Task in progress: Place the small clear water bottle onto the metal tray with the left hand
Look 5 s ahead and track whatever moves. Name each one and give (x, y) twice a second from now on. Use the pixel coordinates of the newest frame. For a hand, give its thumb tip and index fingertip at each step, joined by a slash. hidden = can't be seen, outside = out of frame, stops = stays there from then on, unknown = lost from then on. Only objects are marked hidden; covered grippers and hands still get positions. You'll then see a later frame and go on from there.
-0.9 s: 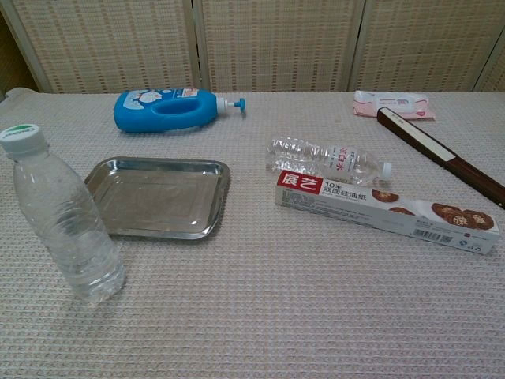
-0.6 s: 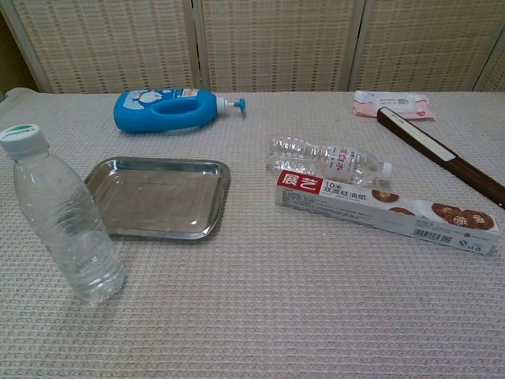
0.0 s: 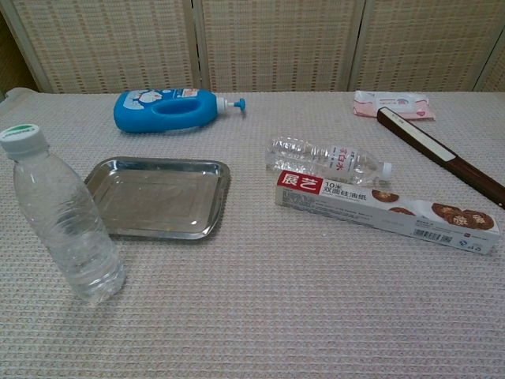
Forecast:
clear water bottle with green-marked cap: (66, 220) (66, 220) (66, 220) (75, 218) (71, 211) (39, 148) (33, 89) (40, 82) (27, 91) (22, 84) (23, 63)
left robot hand: outside (0, 225)/(19, 157) (43, 208)/(72, 143) (84, 208)/(98, 143) (93, 193)/(102, 153) (68, 136)/(74, 117) (54, 68)/(56, 57) (53, 53)/(54, 45) (53, 74)/(53, 64) (50, 70)/(49, 59) (50, 46)/(48, 34)

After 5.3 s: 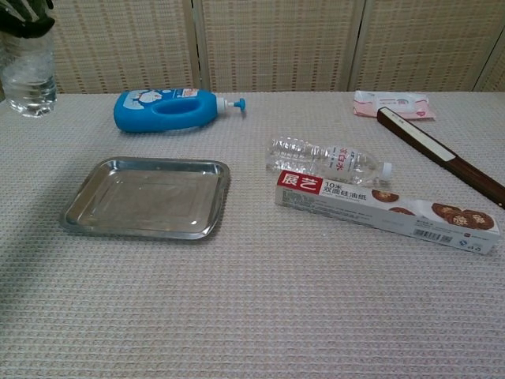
clear water bottle with green-marked cap: (25, 43) (39, 38) (73, 92) (94, 124) (109, 130) (108, 128) (94, 111) (103, 112) (107, 125) (107, 133) (107, 133)
left robot hand: (54, 21)/(52, 8) (67, 15)/(65, 2) (95, 67)/(92, 58) (117, 104)/(112, 94) (135, 112)/(126, 101) (135, 116)/(115, 96) (120, 100)/(97, 78) (127, 95)/(101, 71) (126, 100)/(99, 78) (123, 90)/(98, 59) (87, 63)/(72, 13)

